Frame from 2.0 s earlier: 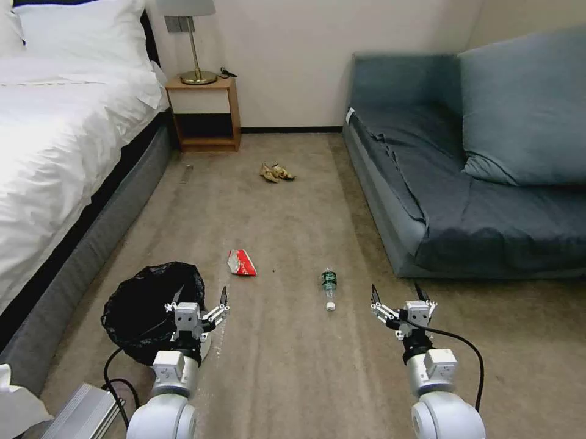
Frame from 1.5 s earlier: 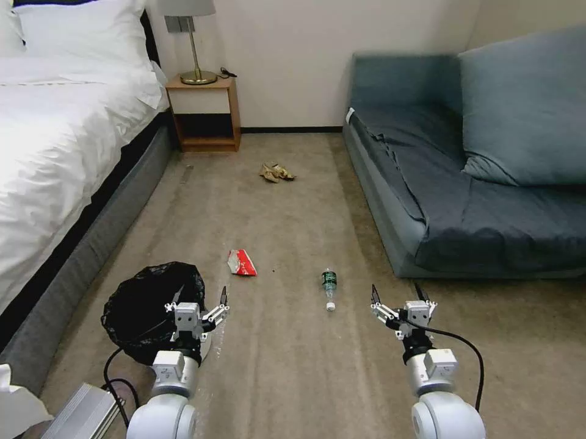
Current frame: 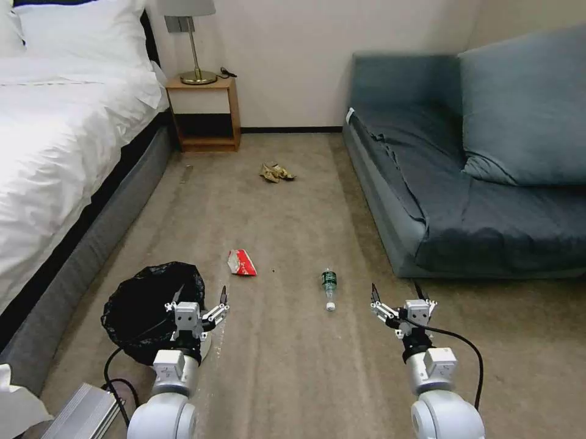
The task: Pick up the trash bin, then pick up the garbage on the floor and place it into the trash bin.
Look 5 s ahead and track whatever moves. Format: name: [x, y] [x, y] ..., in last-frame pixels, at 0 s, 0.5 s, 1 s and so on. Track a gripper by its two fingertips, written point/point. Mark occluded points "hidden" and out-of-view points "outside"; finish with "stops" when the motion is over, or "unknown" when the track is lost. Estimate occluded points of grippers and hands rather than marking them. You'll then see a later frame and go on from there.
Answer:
robot's left gripper: [183, 290]/[225, 291] [162, 267]/[200, 264] [117, 240]/[158, 233] [75, 223]/[127, 219] [66, 228]/[121, 226] [43, 299]/[95, 293] [46, 331]/[94, 323] [9, 300]/[66, 294] [55, 293]/[102, 290] [84, 294]/[125, 292] [102, 302]/[127, 301]
robot's right gripper: [415, 285]/[373, 286] [394, 253]/[360, 249] [386, 231]/[356, 223] [424, 235]/[390, 230] [440, 242]/[402, 247] [441, 258]/[404, 263] [438, 259]/[401, 264] [435, 265]/[398, 270] [438, 267]/[401, 272] [435, 266]/[399, 271] [427, 268]/[391, 273]

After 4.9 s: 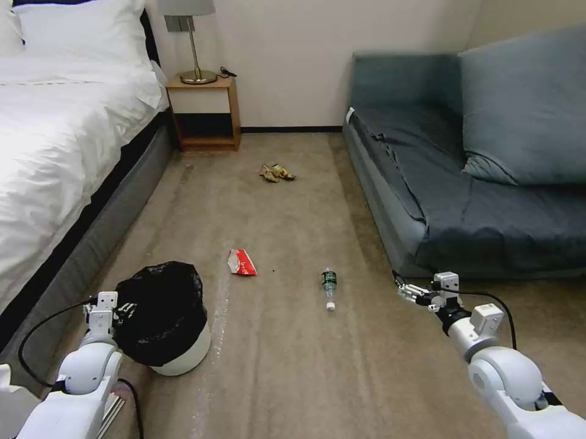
white trash bin with black liner: [160, 317] [162, 305] [163, 302] [157, 298] [146, 291] [133, 280] [129, 272] stops
robot's left gripper: [99, 301]/[129, 300] [111, 299]/[123, 298] [115, 297]/[121, 297] [117, 292]/[122, 292] [104, 279]/[107, 278] [96, 264]/[99, 263] [88, 256]/[91, 255] [90, 257]/[93, 257] stops
robot's right gripper: [429, 267]/[393, 273] [421, 264]/[387, 269] [428, 263]/[393, 268] [437, 270]/[402, 273] [440, 270]/[405, 274] [436, 268]/[401, 274] [427, 269]/[393, 277] [406, 276]/[376, 290] [403, 277]/[373, 292] stops

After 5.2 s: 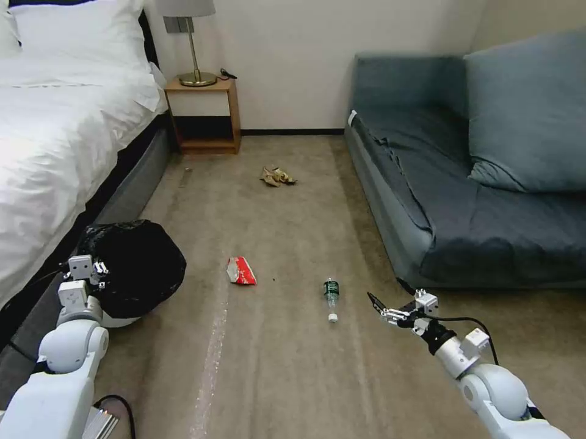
clear plastic bottle with green label: [331, 298] [332, 308] [335, 322] [337, 333] [339, 348] [341, 362] [343, 379] [346, 395] [346, 398] stops
crushed red and white paper cup: [241, 272] [239, 280] [238, 291] [236, 300] [235, 311] [233, 323] [231, 337] [229, 349] stops
robot's right gripper: [398, 280]/[369, 295] [396, 282]/[367, 297] [394, 285]/[366, 300] [393, 288]/[365, 303] [390, 289]/[362, 303] [390, 291]/[362, 304] [388, 293]/[360, 307] [385, 294]/[357, 308] [367, 321]/[342, 339] [363, 332]/[340, 349] [361, 360]/[339, 378]

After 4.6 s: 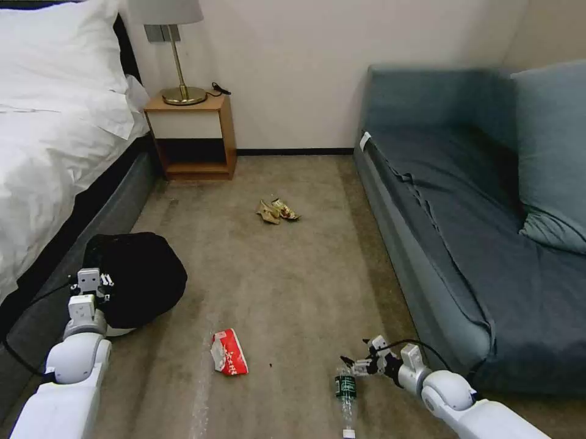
clear plastic bottle with green label: [346, 400] [346, 401] [356, 406] [359, 411] [363, 416] [365, 419] [365, 419] [365, 419] [365, 419] [364, 417] [362, 415]
robot's left gripper: [96, 266]/[99, 266] [95, 265]/[97, 265] [97, 264]/[100, 264] [96, 266]/[99, 266] [97, 267]/[99, 267] [92, 268]/[95, 268] [96, 274]/[99, 273] [97, 274]/[99, 273] [104, 274]/[107, 274] [106, 278]/[108, 278] [104, 280]/[107, 280]
robot's right gripper: [363, 338]/[341, 355] [361, 365]/[339, 383] [361, 372]/[343, 387] [349, 370]/[342, 376] [346, 370]/[346, 370] [339, 357]/[337, 360] [363, 358]/[347, 371] [379, 369]/[354, 382] [382, 390]/[353, 393] [378, 403]/[348, 406] [372, 405]/[347, 407]

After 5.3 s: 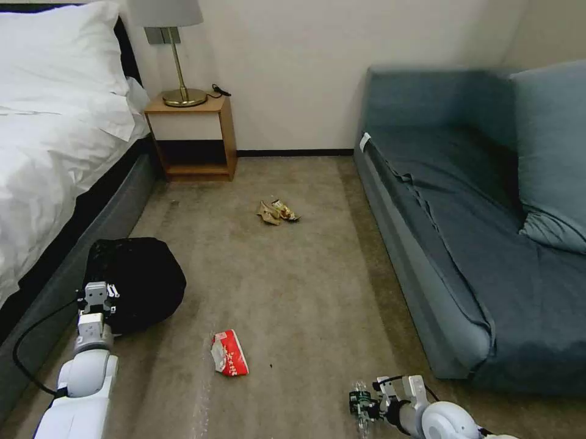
white trash bin with black liner: [134, 285] [136, 285] [141, 283] [147, 279] [154, 272] [173, 268] [183, 267] [180, 268] [174, 270] [162, 272] [145, 275]
clear plastic bottle with green label: [362, 414] [364, 389] [363, 327] [338, 264] [293, 239] [222, 243] [198, 249] [195, 254] [189, 272] [177, 291] [163, 297]
robot's left gripper: [104, 281]/[106, 280] [106, 281]/[109, 281] [114, 273]/[117, 273] [117, 263]/[119, 263] [120, 257]/[123, 257] [139, 253]/[142, 253] [148, 256]/[150, 256] [145, 257]/[147, 257] [141, 258]/[144, 258] [128, 263]/[130, 263] [110, 266]/[113, 266]
robot's right gripper: [365, 403]/[351, 405] [362, 384]/[357, 385] [366, 315]/[362, 316] [340, 247]/[336, 248] [289, 228]/[285, 229] [221, 228]/[217, 229] [197, 237]/[193, 238] [191, 247]/[187, 248] [200, 247]/[181, 253] [211, 256]/[184, 266] [254, 288]/[231, 303]

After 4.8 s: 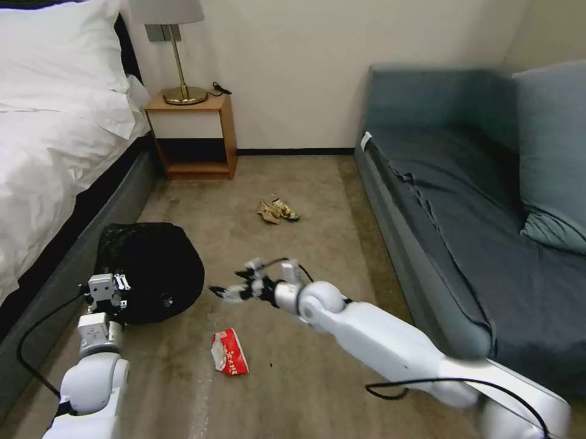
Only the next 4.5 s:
white trash bin with black liner: [148, 273] [141, 278] [145, 279] [149, 280] [153, 282] [156, 279] [159, 276] [158, 280] [156, 274] [153, 264]
clear plastic bottle with green label: [165, 294] [160, 302] [164, 304] [167, 305] [170, 307] [173, 305] [176, 303] [175, 306] [172, 299] [169, 289]
crushed red and white paper cup: [229, 353] [229, 353] [229, 353] [229, 353] [229, 353] [228, 351] [228, 349] [234, 344] [253, 296] [240, 253]
robot's left gripper: [113, 264]/[115, 263] [105, 270]/[108, 269] [105, 273]/[107, 273] [110, 276]/[112, 275] [112, 276]/[115, 275] [120, 274]/[122, 274] [120, 270]/[122, 269] [119, 274]/[122, 274] [119, 266]/[121, 266] [113, 258]/[116, 257]
robot's right gripper: [238, 276]/[213, 291] [262, 320]/[238, 337] [245, 354]/[221, 376] [234, 359]/[210, 383] [228, 358]/[205, 382] [233, 349]/[213, 369] [233, 351]/[226, 358] [237, 345]/[237, 345] [259, 293]/[259, 293] [259, 249]/[259, 249]

